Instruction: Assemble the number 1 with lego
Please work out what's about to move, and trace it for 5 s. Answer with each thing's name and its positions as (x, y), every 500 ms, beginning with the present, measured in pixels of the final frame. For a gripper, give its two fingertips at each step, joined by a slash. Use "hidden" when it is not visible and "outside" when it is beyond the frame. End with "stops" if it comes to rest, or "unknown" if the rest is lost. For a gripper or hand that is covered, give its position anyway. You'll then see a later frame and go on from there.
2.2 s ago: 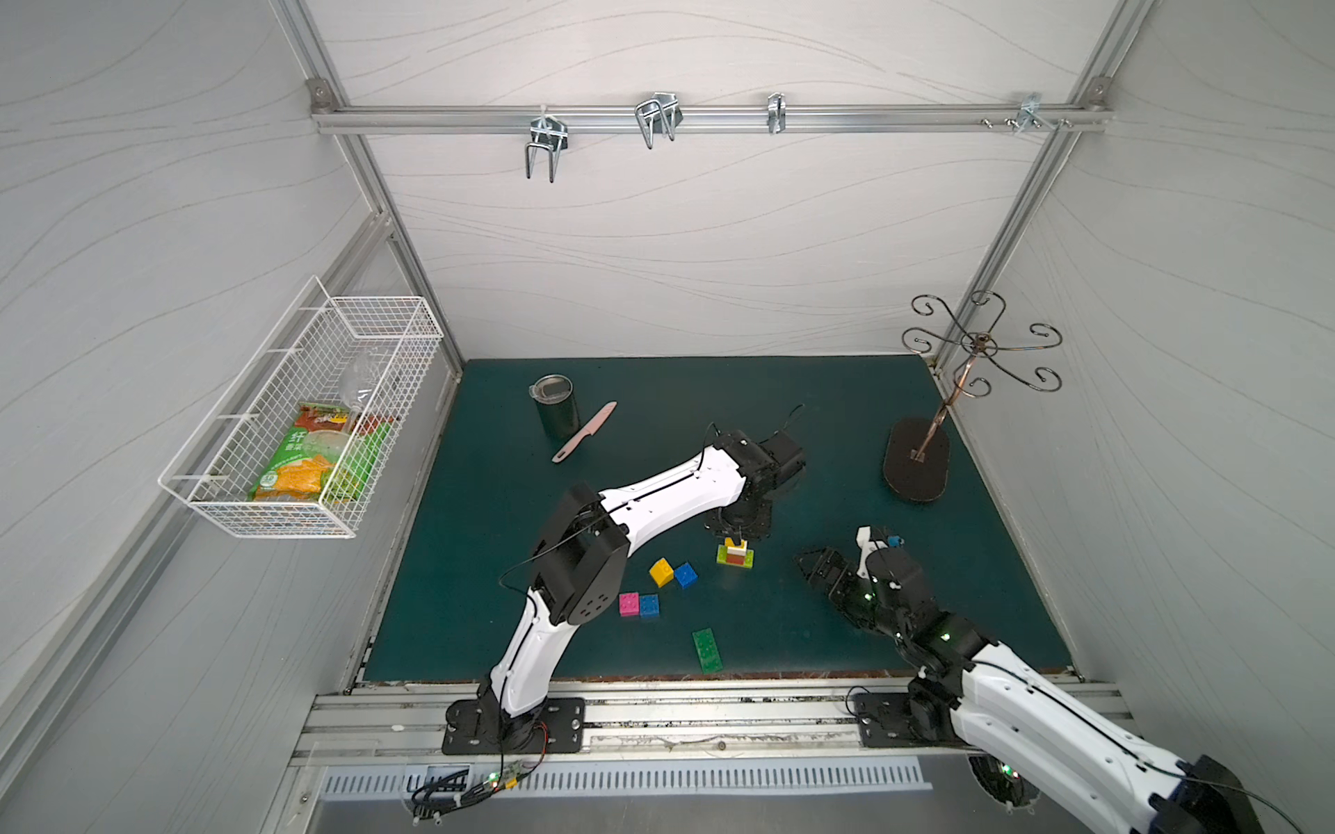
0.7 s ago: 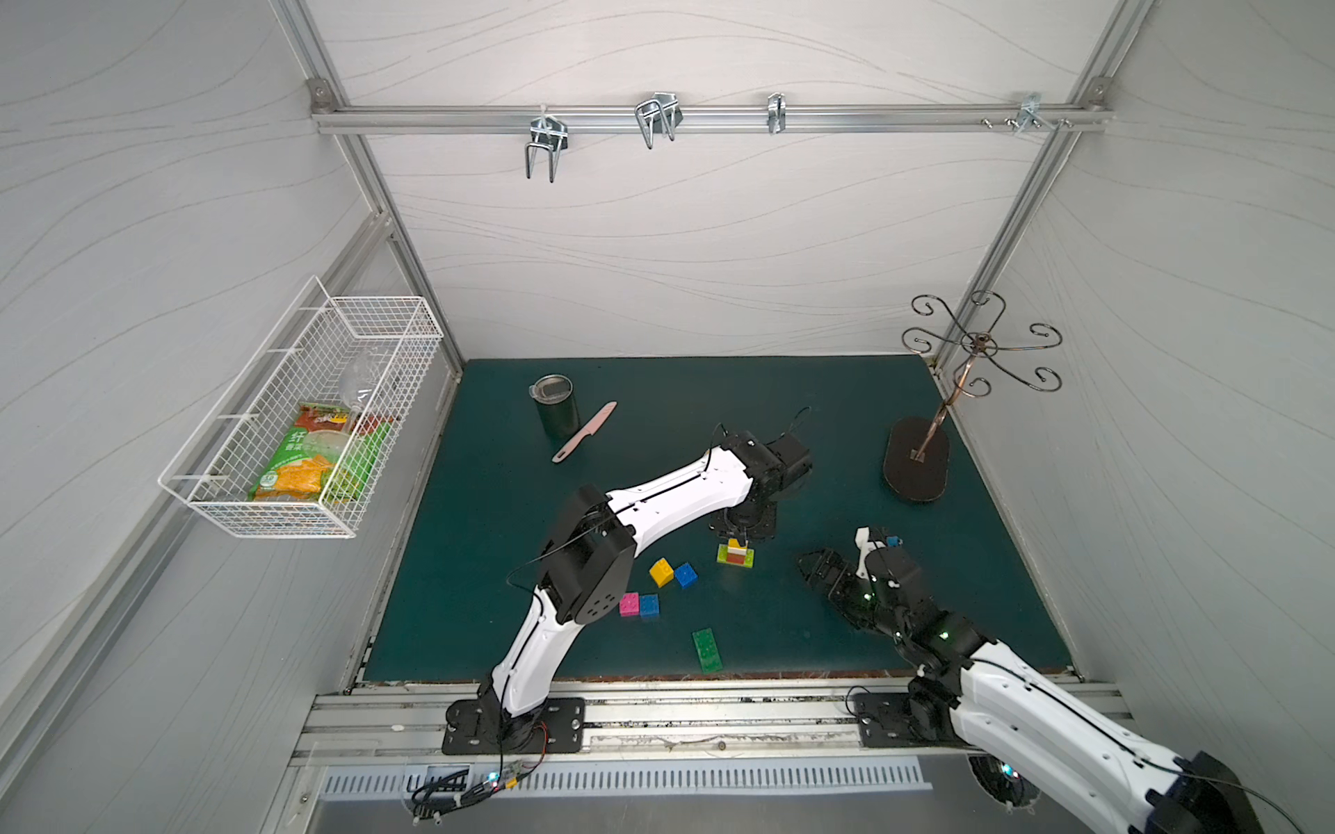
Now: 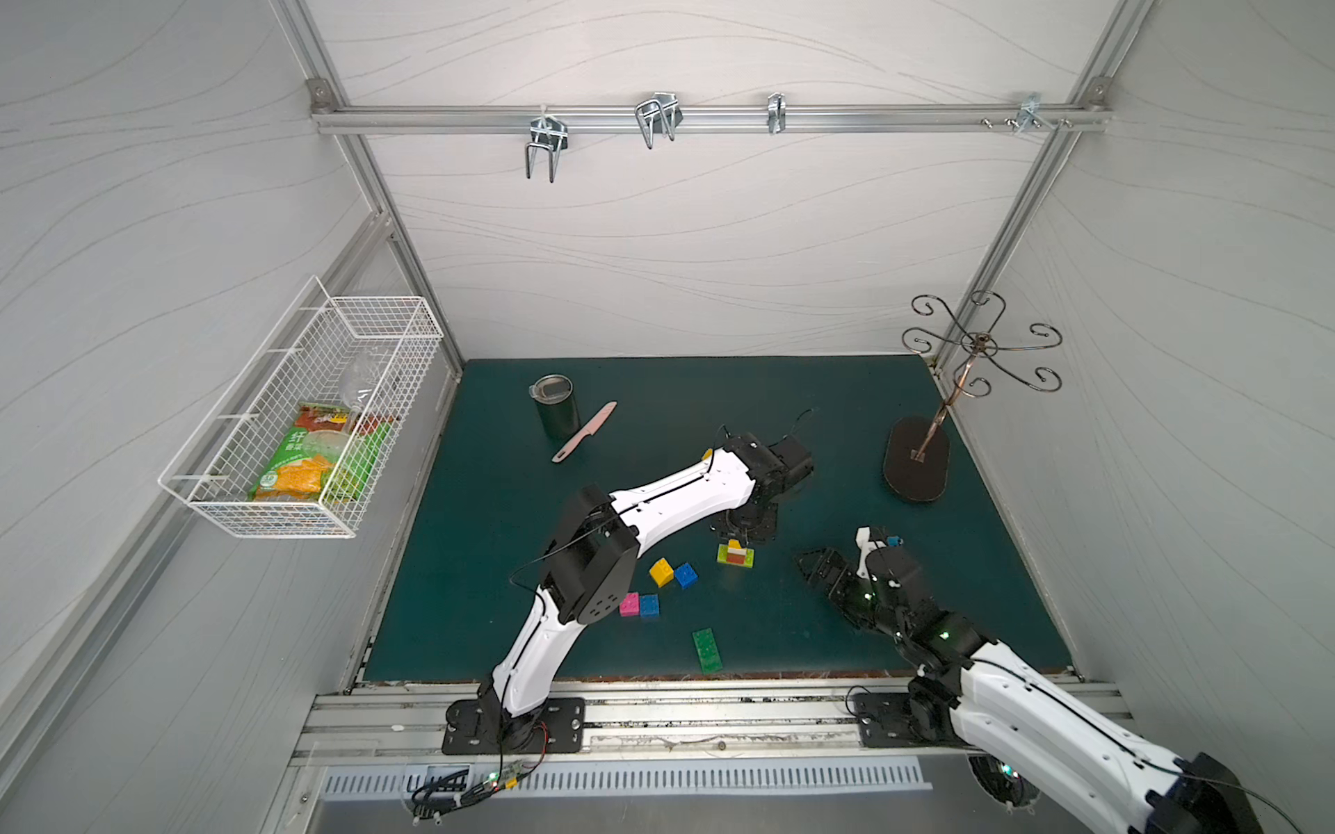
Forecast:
left gripper: (726, 538)/(747, 540) (726, 538)/(747, 540) (726, 542)/(747, 544) (759, 491)/(765, 514) (729, 479)/(730, 512) (661, 498)/(664, 531) (624, 512)/(628, 545) stops
right gripper: (797, 567)/(807, 553) (799, 565)/(809, 550) (801, 565)/(811, 550) (792, 575)/(792, 552) (777, 586)/(767, 560) (758, 599)/(743, 575) (744, 597)/(725, 575) (741, 574)/(722, 553) (737, 559)/(723, 538) (743, 537)/(735, 514) (744, 527)/(739, 502)

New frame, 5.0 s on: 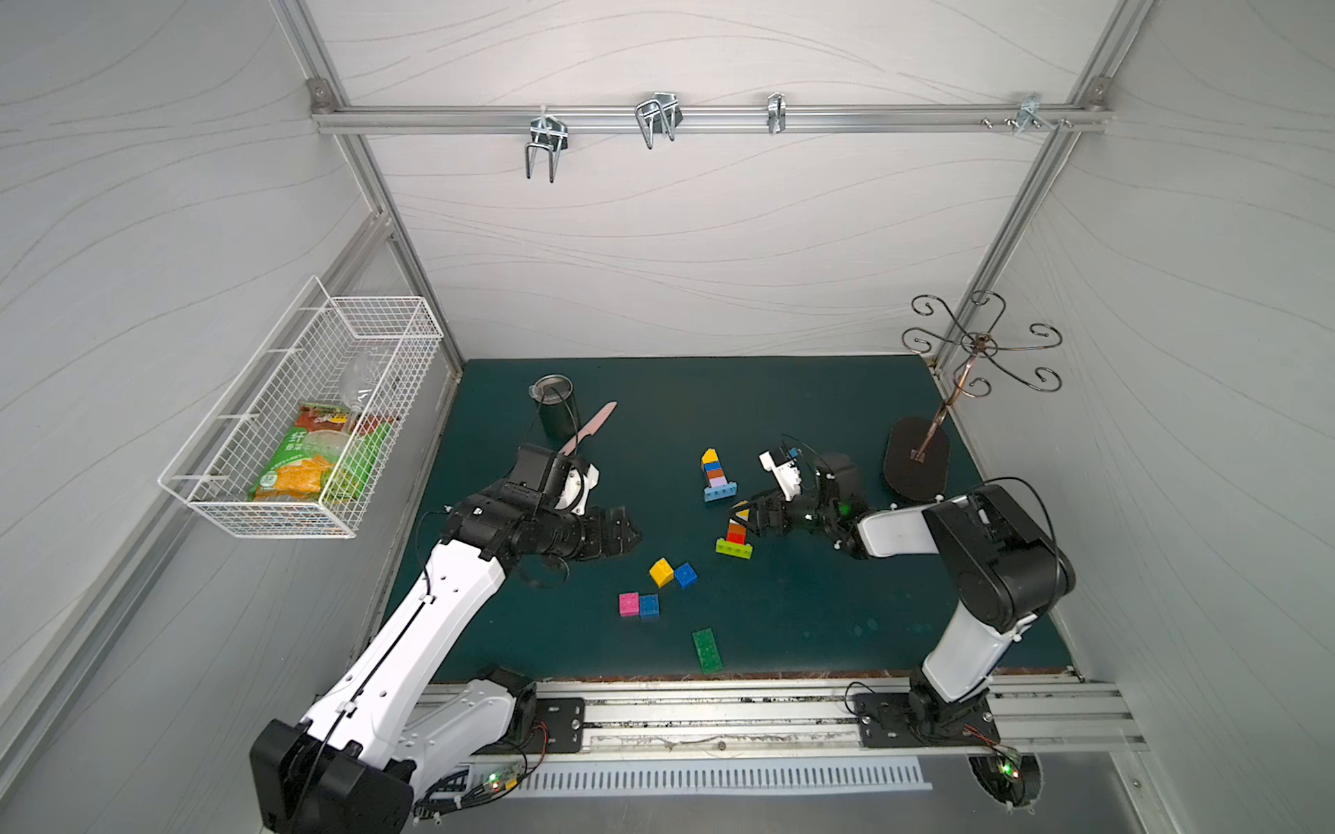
long green lego brick: (707, 648) (707, 648) (707, 648) (708, 648) (709, 647) (711, 647) (720, 630) (718, 623) (690, 625) (688, 625) hidden
left gripper: (632, 513)/(636, 546) (628, 513)/(632, 546) (583, 522)/(590, 562) (570, 527)/(578, 569) stops
right gripper: (745, 530)/(738, 505) (738, 492)/(741, 465) (694, 573)/(689, 544) (679, 624)/(674, 598) (689, 640)/(701, 622) (698, 655)/(727, 646) (705, 630)/(739, 630) (699, 617)/(733, 623) (673, 615)/(707, 625) (679, 617)/(703, 627) (670, 648)/(689, 658)

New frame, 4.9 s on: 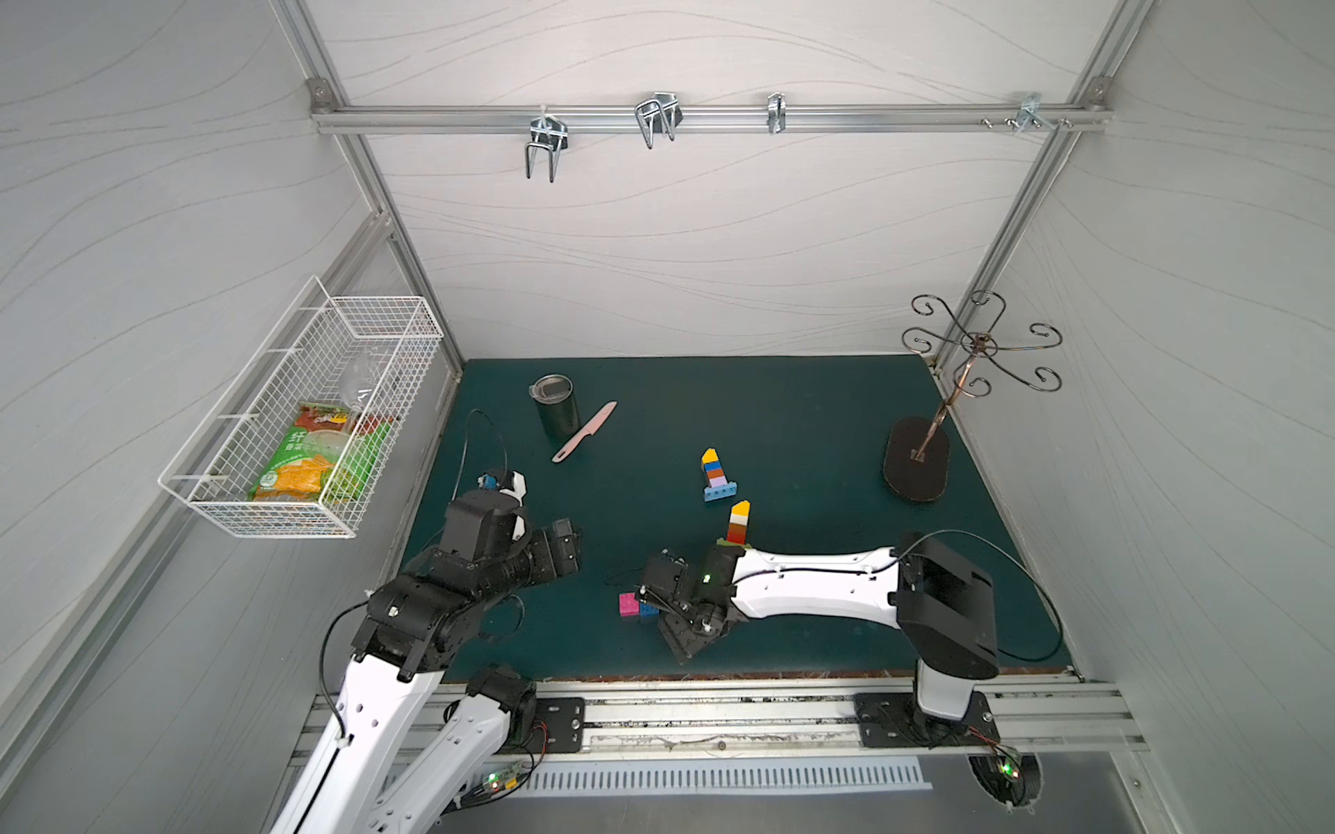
right gripper: (672, 648)/(690, 659) (662, 642)/(681, 652) (670, 629)/(689, 638) (695, 607)/(711, 615) (690, 600)/(707, 609) (682, 623)/(680, 598) (663, 609)/(663, 580) (670, 587)/(670, 557) (666, 556)/(666, 525) (671, 569)/(667, 538) (680, 585)/(674, 555)

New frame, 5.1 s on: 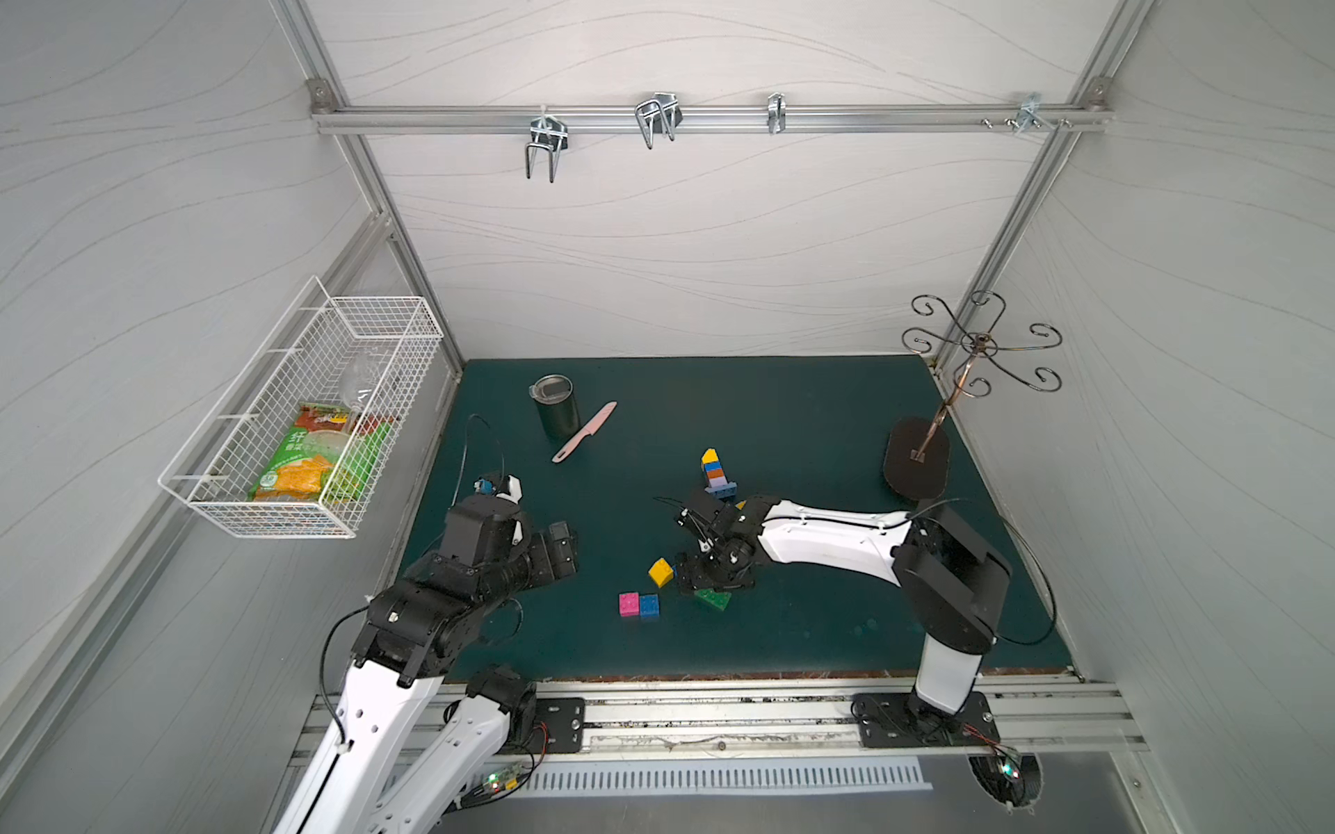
right gripper: (682, 588)/(676, 559) (674, 569)/(665, 540) (675, 581)/(690, 568) (676, 582)/(696, 572) (676, 578)/(697, 568) (676, 578)/(697, 567) (676, 578)/(697, 567) (673, 574)/(694, 564) (695, 579)/(714, 569) (704, 600)/(723, 590) (705, 607)/(724, 596)

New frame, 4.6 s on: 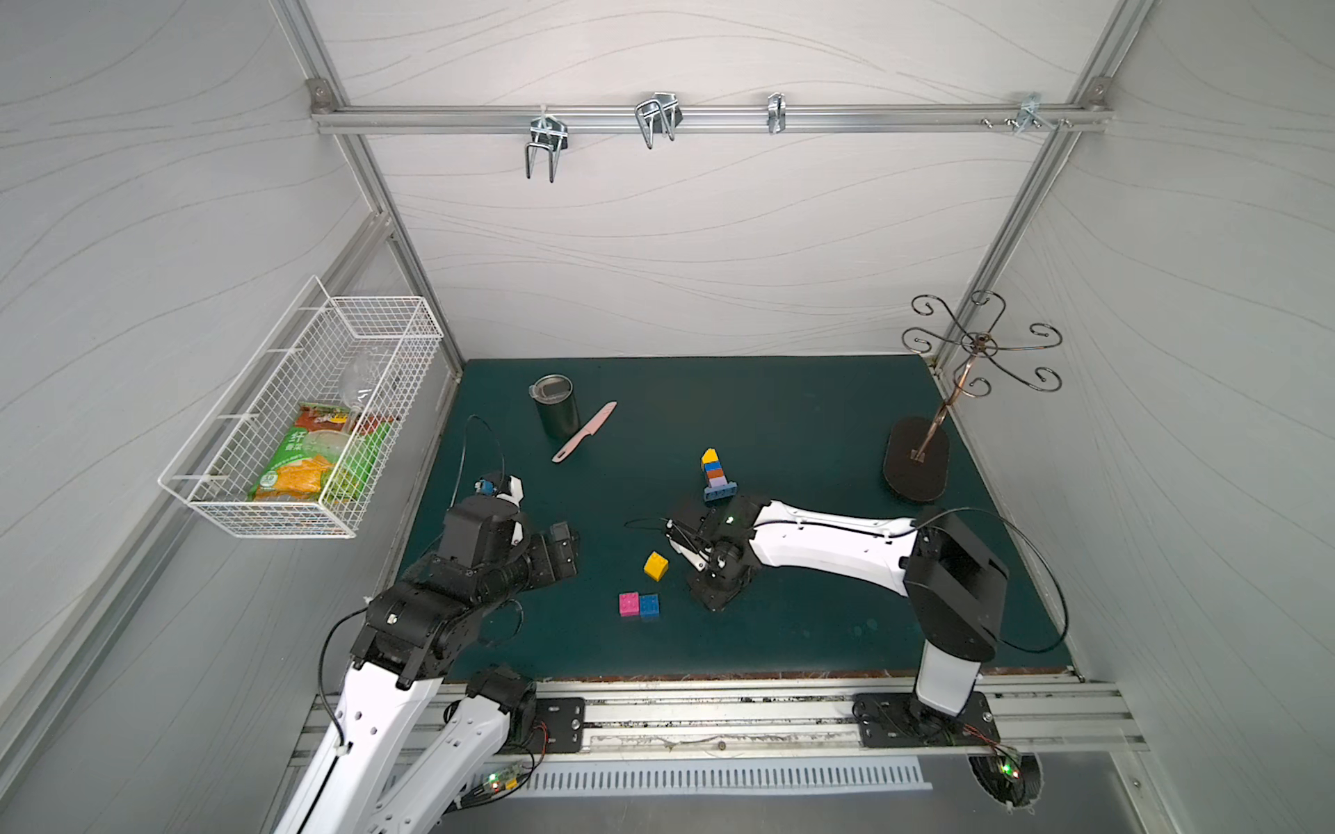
right gripper: (705, 607)/(724, 596) (705, 607)/(724, 596) (701, 603)/(720, 593) (701, 601)/(720, 590) (701, 600)/(720, 590) (700, 600)/(720, 590) (699, 600)/(720, 590) (695, 604)/(716, 595) (691, 605)/(714, 596) (736, 612)/(744, 589) (734, 630)/(734, 600)

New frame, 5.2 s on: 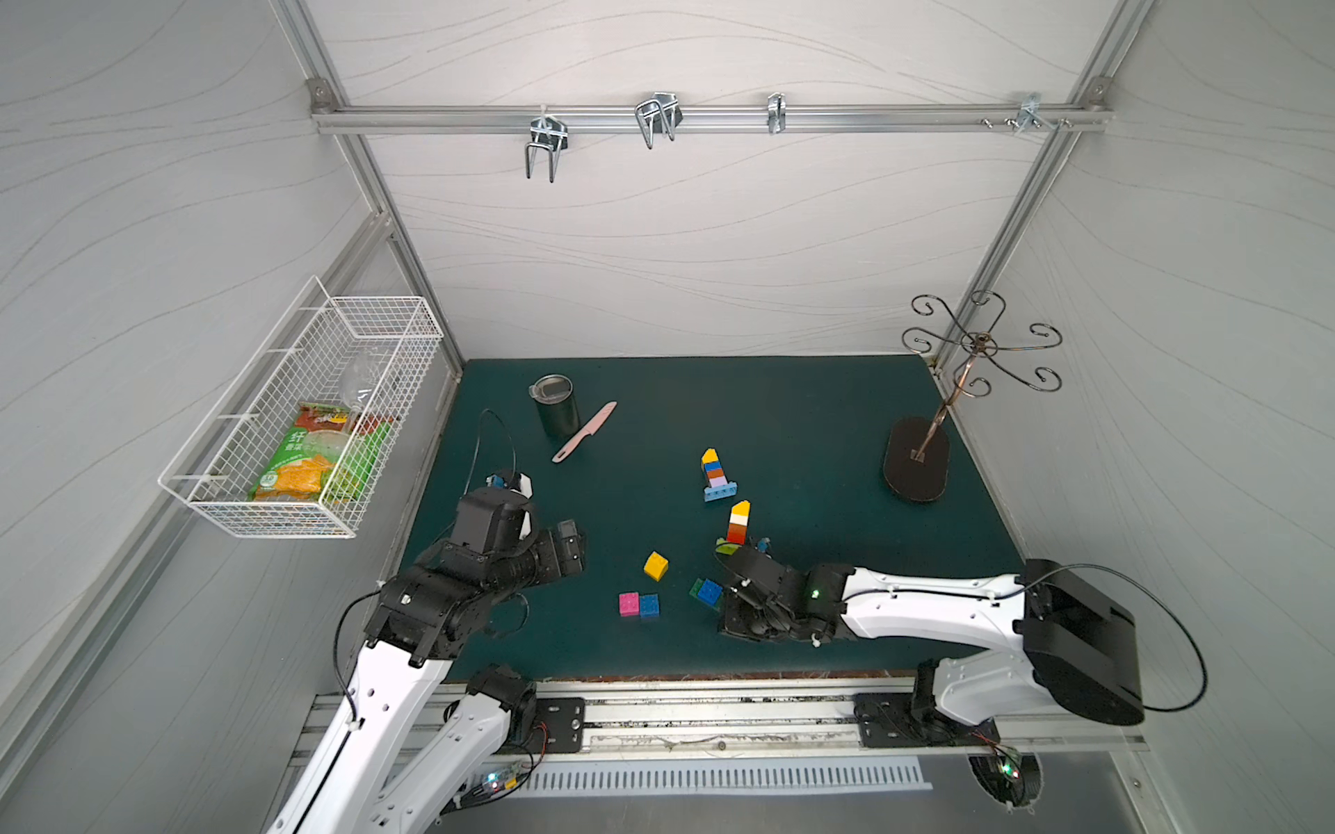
right gripper: (724, 634)/(724, 605) (721, 626)/(722, 596) (718, 617)/(719, 588) (707, 613)/(712, 586) (667, 625)/(683, 609) (641, 631)/(664, 623) (637, 630)/(662, 622) (638, 624)/(662, 616) (640, 617)/(663, 610) (642, 610)/(663, 604) (674, 596)/(695, 590)

